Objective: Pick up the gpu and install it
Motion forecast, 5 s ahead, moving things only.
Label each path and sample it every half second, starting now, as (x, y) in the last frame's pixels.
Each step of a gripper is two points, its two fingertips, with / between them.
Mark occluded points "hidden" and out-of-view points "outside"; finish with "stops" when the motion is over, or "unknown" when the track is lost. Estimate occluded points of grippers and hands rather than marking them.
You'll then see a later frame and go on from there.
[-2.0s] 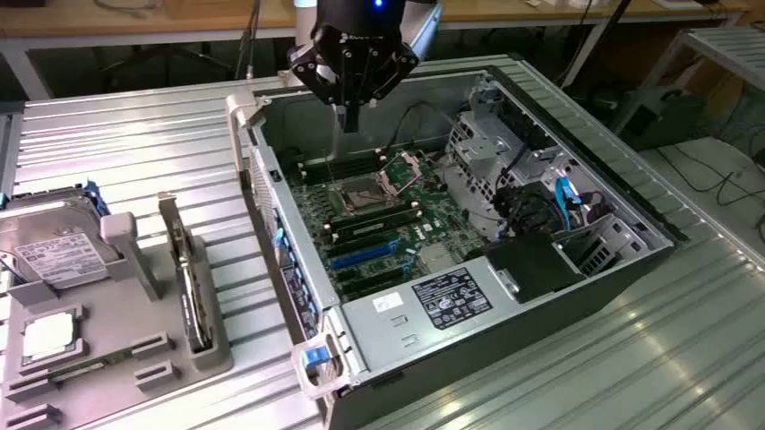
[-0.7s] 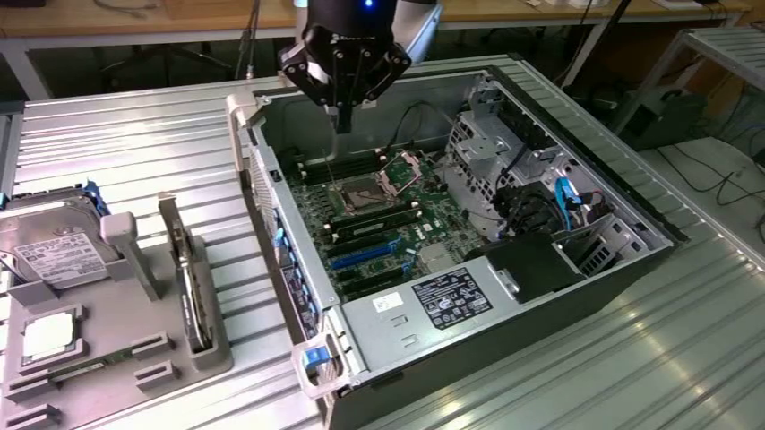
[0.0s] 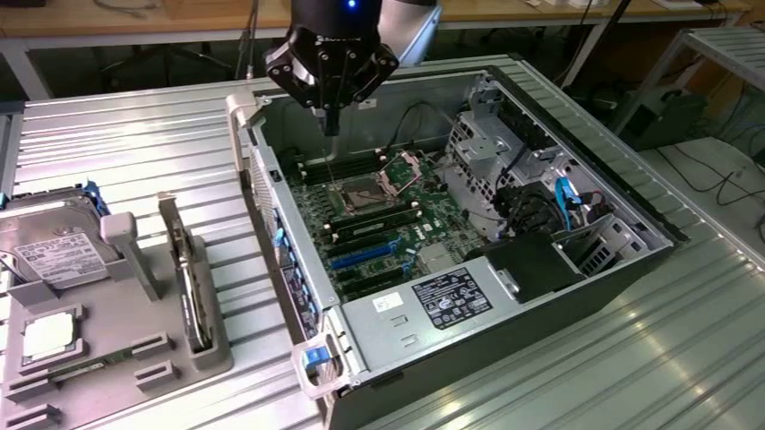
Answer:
gripper: (331, 129)/(331, 129) (324, 131)/(323, 131) (316, 133)/(315, 133) (309, 134)/(309, 134) (303, 136)/(302, 136) (296, 137)/(295, 137) (288, 139)/(287, 139) (280, 141)/(279, 141) (271, 143)/(271, 143) (263, 145)/(262, 146) (254, 148)/(254, 148)

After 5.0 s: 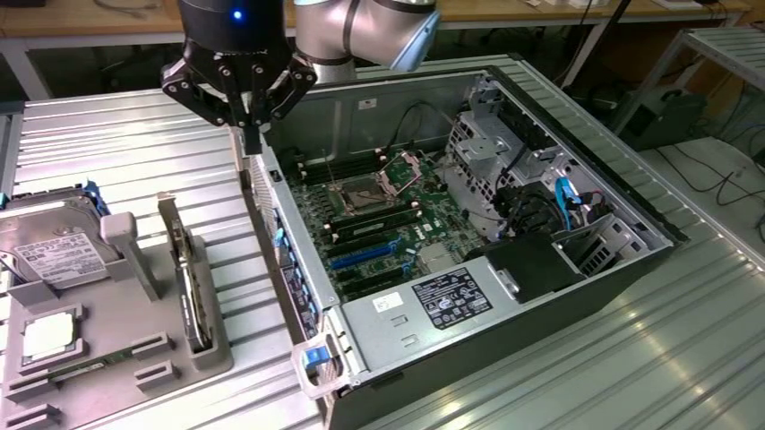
gripper: (254, 148)/(254, 148) (245, 150)/(245, 150) (236, 152)/(235, 152) (224, 155)/(223, 155) (214, 158)/(213, 158) (203, 160)/(202, 161) (192, 163)/(192, 163) (181, 166)/(180, 166) (169, 169)/(169, 169) (161, 171)/(160, 171) (151, 175)/(151, 175)

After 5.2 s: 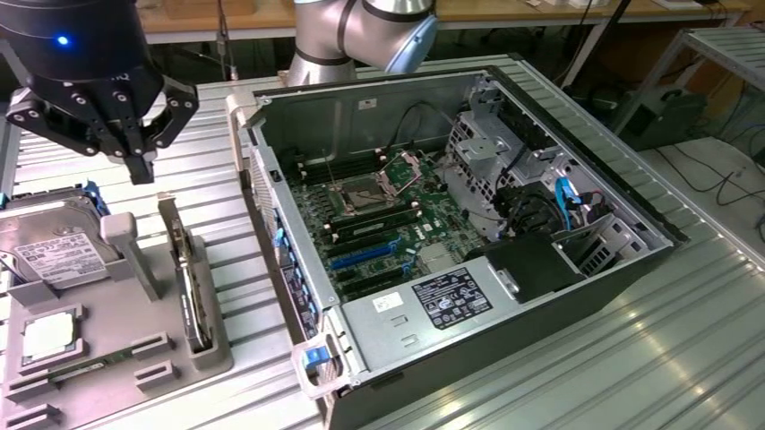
gripper: (147, 176)/(146, 176) (138, 179)/(137, 180) (138, 179)/(137, 180) (138, 179)/(137, 180) (142, 179)/(133, 180) (156, 177)/(118, 182) (167, 174)/(105, 182) (173, 173)/(97, 183) (174, 181)/(98, 192) (177, 195)/(100, 209) (179, 205)/(103, 221)

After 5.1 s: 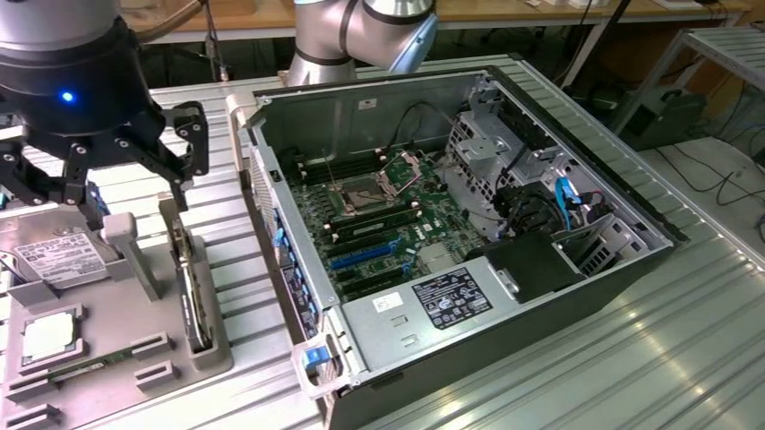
gripper: (180, 208)/(103, 225) (183, 221)/(107, 239) (186, 236)/(110, 256) (192, 241)/(118, 261) (202, 245)/(132, 264) (203, 246)/(135, 264) (206, 254)/(139, 273) (207, 259)/(142, 277) (209, 264)/(146, 283) (211, 269)/(148, 287) (212, 271)/(151, 289)

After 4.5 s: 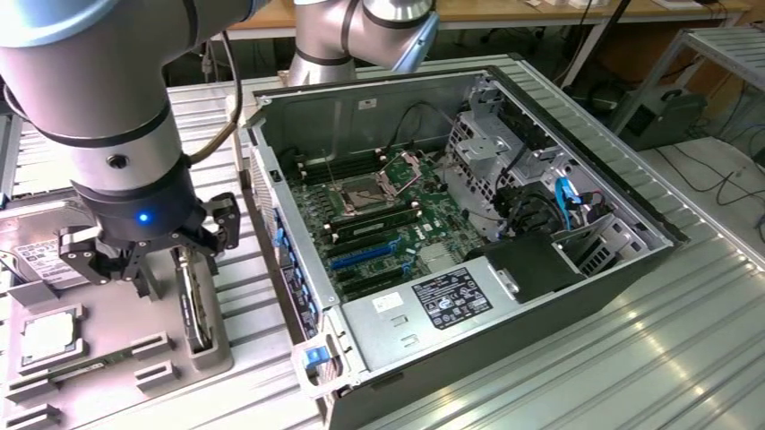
gripper: (211, 269)/(148, 287) (212, 271)/(151, 289) (213, 272)/(153, 290) (214, 278)/(156, 296) (216, 283)/(158, 301) (217, 286)/(160, 304) (217, 286)/(160, 304) (213, 288)/(165, 303) (208, 291)/(172, 302) stops

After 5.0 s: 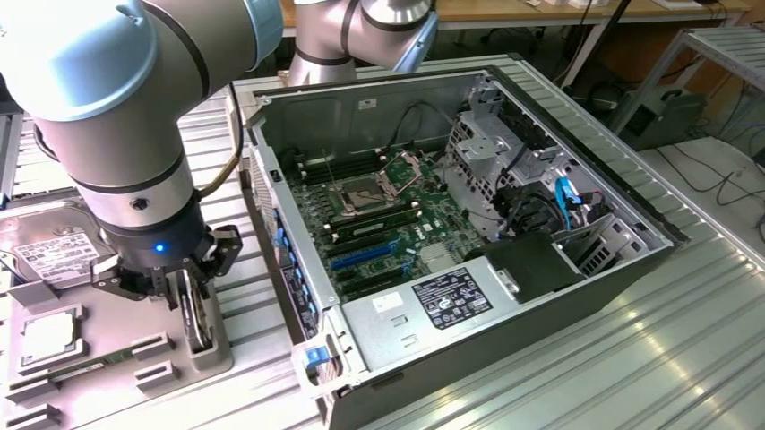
graphics card: (190, 285) (190, 285) (190, 285) (190, 285) (189, 283) (184, 277) (178, 268) (171, 258) (163, 248) (156, 238) (149, 228)
gripper: (204, 293)/(176, 301) (200, 294)/(181, 300) (199, 295)/(182, 300) (199, 295)/(182, 300) (198, 293)/(181, 298) (193, 284)/(176, 289) (188, 273)/(170, 279) (183, 262)/(164, 267) (177, 249)/(157, 255) (171, 235)/(150, 240) (165, 220)/(142, 225)

